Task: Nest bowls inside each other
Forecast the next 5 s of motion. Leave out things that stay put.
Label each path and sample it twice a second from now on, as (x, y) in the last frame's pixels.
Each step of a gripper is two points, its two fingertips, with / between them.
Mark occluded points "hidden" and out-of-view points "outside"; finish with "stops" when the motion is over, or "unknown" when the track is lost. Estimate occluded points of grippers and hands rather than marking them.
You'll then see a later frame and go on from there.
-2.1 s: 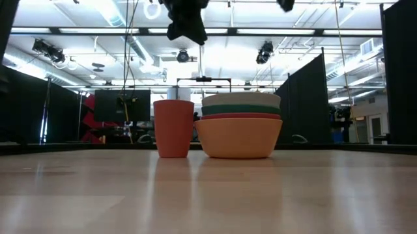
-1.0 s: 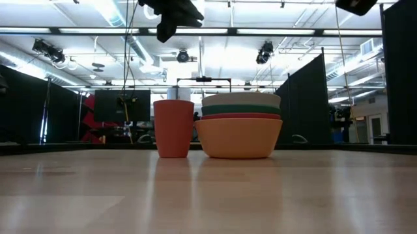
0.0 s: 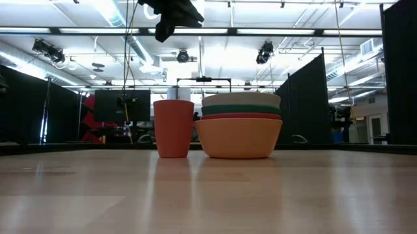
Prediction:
dark blue cup: hidden hidden hidden hidden hidden hidden (413, 104) (350, 106) (316, 118) (307, 125) (306, 123)
robot's left gripper: (202, 26)/(203, 22) (202, 29)/(204, 25) (203, 32)/(205, 28) (203, 33)/(205, 28) (203, 33)/(205, 28) (203, 33)/(204, 29) stops
robot's right gripper: outside outside outside outside outside outside (415, 86)/(415, 86) (342, 102)/(342, 102) (309, 112)/(309, 112) (302, 114)/(302, 114) (298, 114)/(298, 114)

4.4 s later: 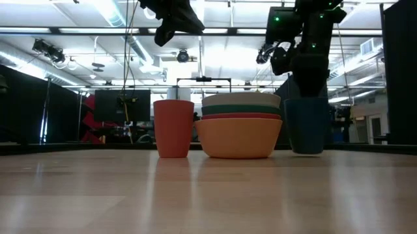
robot's left gripper: (203, 33)/(204, 30) (203, 34)/(204, 32) (202, 35)/(203, 33) (202, 36)/(203, 34) (202, 36)/(203, 33) (203, 35)/(204, 33) (204, 12)/(204, 12) (178, 1)/(178, 1) outside outside outside
robot's right gripper: (303, 114)/(303, 114) (300, 114)/(300, 114) (299, 114)/(299, 114) (301, 114)/(301, 114) (298, 106)/(299, 109) (288, 80)/(289, 85) (260, 11)/(260, 11) outside outside (271, 0)/(271, 0) outside

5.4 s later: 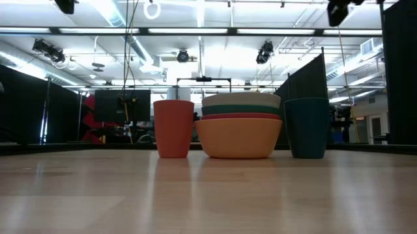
robot's left gripper: outside outside outside (115, 17)/(115, 17) (119, 38)/(119, 38) (120, 58)/(120, 58) (120, 66)/(120, 66) stops
robot's right gripper: outside (326, 6)/(326, 6) (320, 36)/(320, 36) (316, 51)/(316, 51) (316, 70)/(316, 70) (318, 77)/(318, 77) (321, 89)/(321, 89) (324, 83)/(324, 83) stops

